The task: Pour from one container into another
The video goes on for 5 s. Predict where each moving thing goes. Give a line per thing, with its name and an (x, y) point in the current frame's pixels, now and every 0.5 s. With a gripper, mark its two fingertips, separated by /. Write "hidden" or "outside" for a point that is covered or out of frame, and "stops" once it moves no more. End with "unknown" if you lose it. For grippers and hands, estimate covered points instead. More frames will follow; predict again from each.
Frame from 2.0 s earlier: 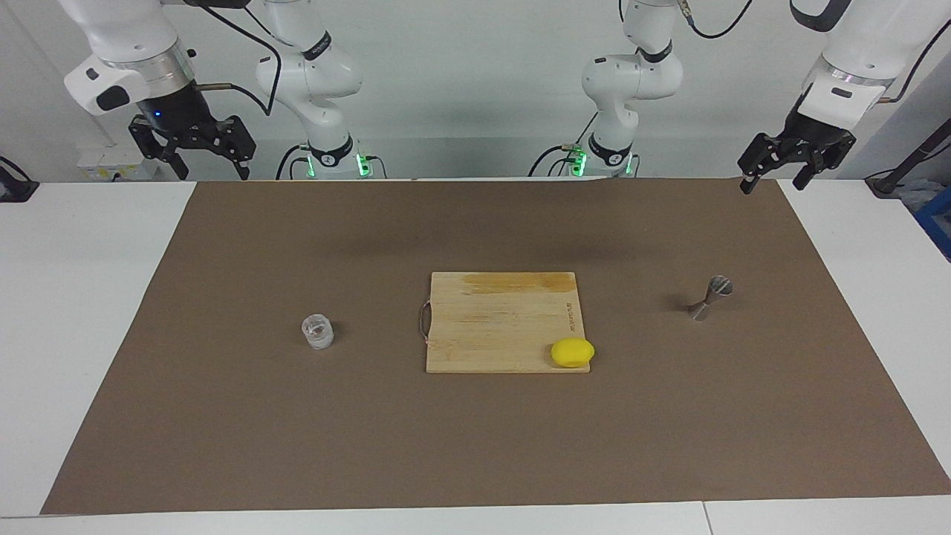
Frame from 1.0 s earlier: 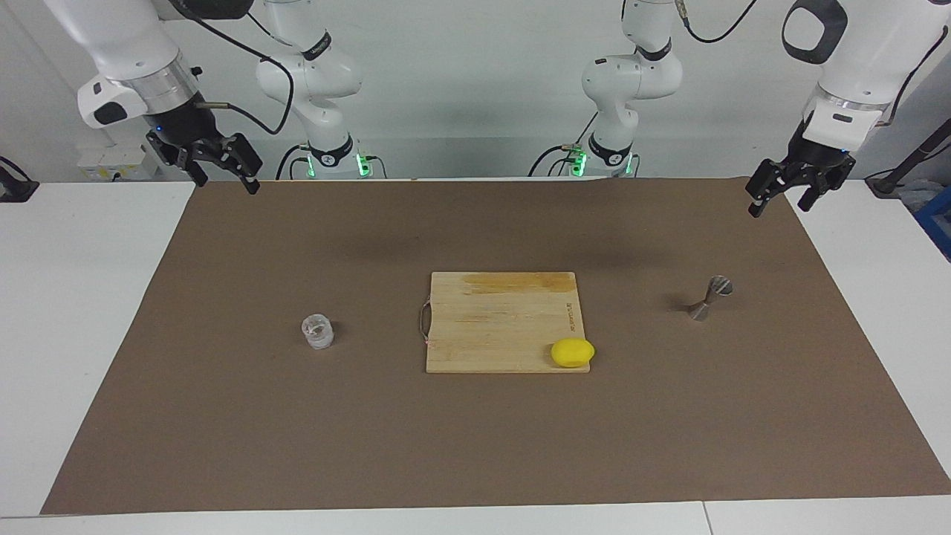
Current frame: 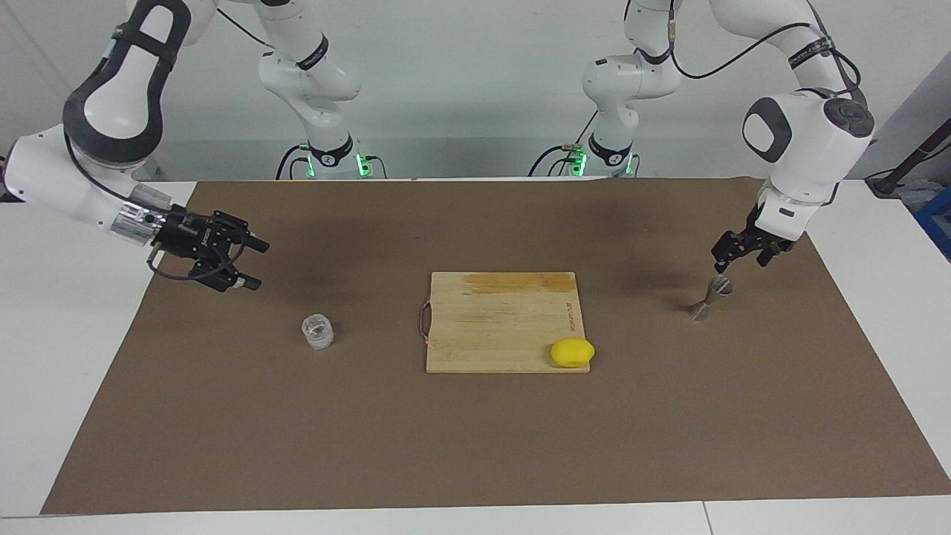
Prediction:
small clear glass: (318, 331) (318, 331) (318, 331) (318, 331) (318, 331) (318, 331) (318, 331) (318, 331) (320, 329) (326, 324) (338, 304)
robot's left gripper: (721, 270)/(760, 263) (715, 270)/(755, 265) (718, 268)/(761, 268) (737, 264)/(780, 280) (742, 279)/(780, 304) (735, 264)/(767, 299) (731, 255)/(759, 290) (727, 260)/(752, 294) (720, 265)/(744, 298) (716, 267)/(742, 298) (711, 272)/(737, 302)
robot's right gripper: (268, 250)/(261, 284) (287, 274)/(276, 314) (300, 292)/(290, 332) (310, 304)/(299, 343) (315, 308)/(304, 347) (322, 310)/(312, 349) (324, 311)/(314, 350) (327, 316)/(319, 346) (328, 321)/(322, 342) (332, 318)/(328, 338) (345, 295)/(344, 315)

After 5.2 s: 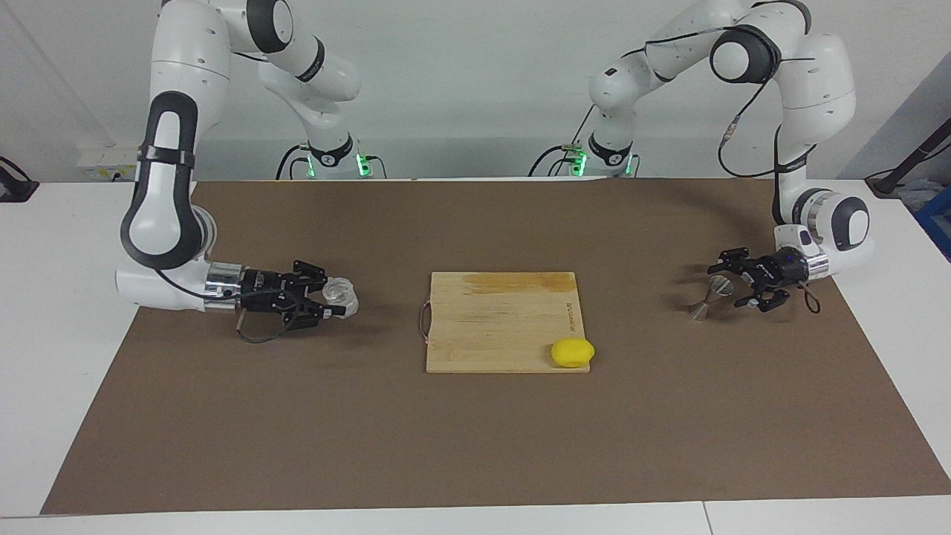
small clear glass: (342, 297) (355, 287) (363, 290) (365, 291) (368, 291) (373, 290) (373, 290) (374, 290) (375, 288) (374, 283) (376, 280)
metal jigger: (710, 299) (710, 299) (710, 299) (710, 299) (710, 298) (709, 297) (706, 299) (696, 298) (679, 289) (628, 280) (565, 280)
robot's left gripper: (711, 272)/(736, 303) (709, 266)/(732, 300) (708, 263)/(730, 296) (704, 263)/(725, 297) (705, 268)/(724, 296) (708, 274)/(720, 292) (710, 276)/(723, 295) (692, 277)/(702, 297) (685, 267)/(695, 288) (636, 254)/(644, 275) (564, 258)/(571, 279)
robot's right gripper: (348, 289)/(346, 310) (364, 278)/(364, 299) (371, 281)/(370, 302) (375, 280)/(375, 302) (375, 282)/(375, 303) (380, 281)/(380, 302) (379, 282)/(379, 303) (383, 281)/(383, 302) (381, 280)/(382, 302) (379, 274)/(379, 295) (381, 269)/(382, 290)

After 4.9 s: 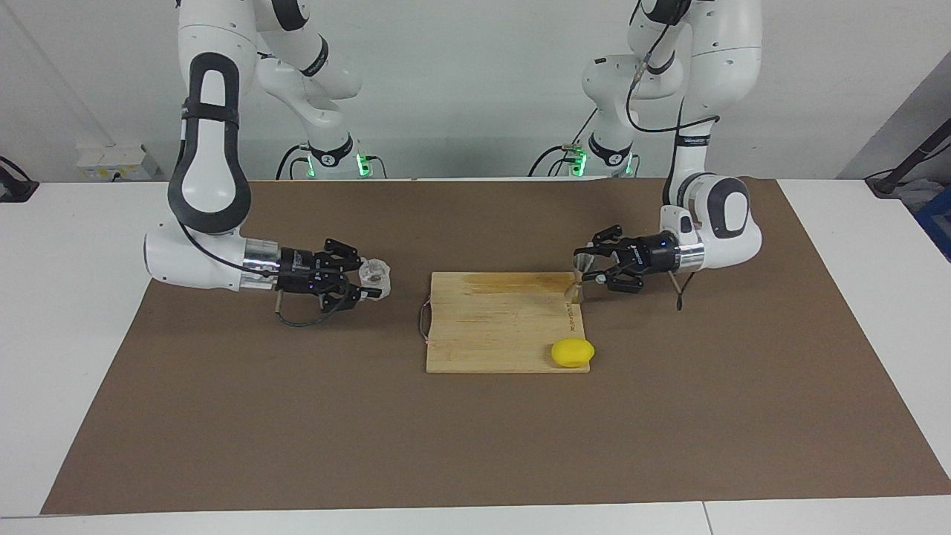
small clear glass: (374, 279) (379, 281) (390, 284) (405, 286) (422, 285) (436, 286) (451, 287) (465, 287) stops
metal jigger: (578, 278) (525, 288) (490, 295) (486, 305) stops
robot's left gripper: (579, 255)/(587, 276) (519, 267)/(528, 288) (482, 276)/(494, 296) (475, 286)/(487, 305) (476, 285)/(490, 307) (478, 278)/(501, 311) (504, 279)/(527, 312) (557, 266)/(580, 298) (622, 245)/(643, 275) (672, 217)/(691, 248) (721, 178)/(738, 209)
robot's right gripper: (380, 270)/(381, 292) (384, 273)/(385, 295) (394, 276)/(395, 297) (409, 278)/(410, 299) (423, 277)/(425, 298) (439, 278)/(441, 299) (452, 281)/(453, 302) (466, 281)/(468, 301) stops

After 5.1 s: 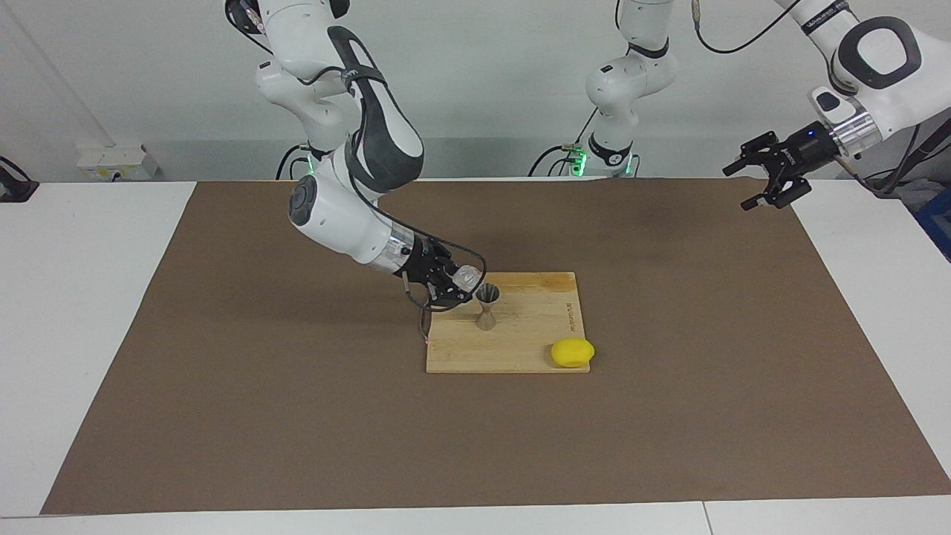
robot's left gripper: (727, 174)/(745, 206) (723, 162)/(744, 199) (687, 163)/(715, 200) (674, 170)/(715, 199) (695, 179)/(743, 189) (704, 181)/(750, 186) (717, 187)/(763, 187) (734, 202)/(783, 202) (740, 240)/(788, 239) (735, 230)/(783, 228) (738, 223)/(787, 220)

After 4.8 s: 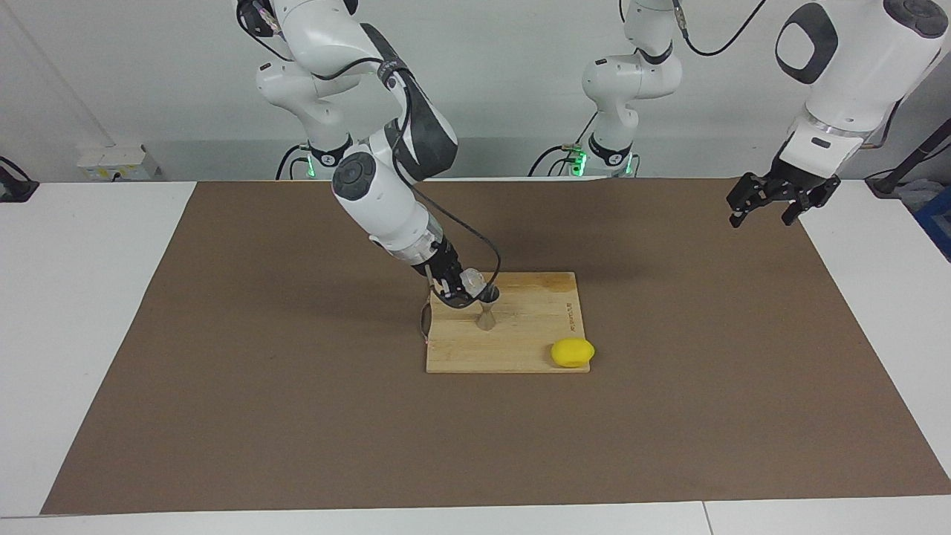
small clear glass: (473, 282) (473, 282) (475, 282) (475, 282) (475, 283) (474, 284) (472, 286) (464, 290) (430, 302) (379, 313) (354, 310)
robot's right gripper: (464, 281)/(468, 301) (463, 282)/(468, 301) (464, 282)/(469, 301) (467, 283)/(471, 302) (465, 284)/(470, 303) (465, 284)/(469, 303) (465, 284)/(468, 304) (463, 287)/(464, 307) (438, 294)/(436, 317) (379, 308)/(372, 331) (361, 300)/(357, 322)

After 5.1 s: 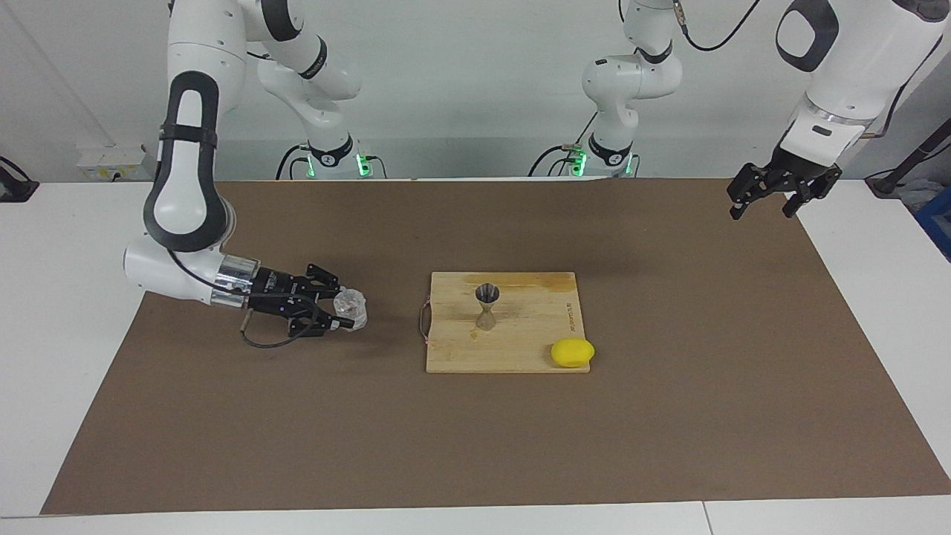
small clear glass: (349, 309) (330, 320) (315, 323) (313, 325) (314, 324) (321, 323) stops
robot's right gripper: (359, 301)/(355, 323) (339, 312)/(334, 333) (325, 316)/(319, 336) (321, 318)/(315, 338) (323, 318)/(317, 337) (329, 315)/(325, 334) (332, 315)/(328, 334) (328, 306)/(320, 340) (306, 289)/(300, 322) (281, 274)/(288, 302) (279, 272)/(308, 292)

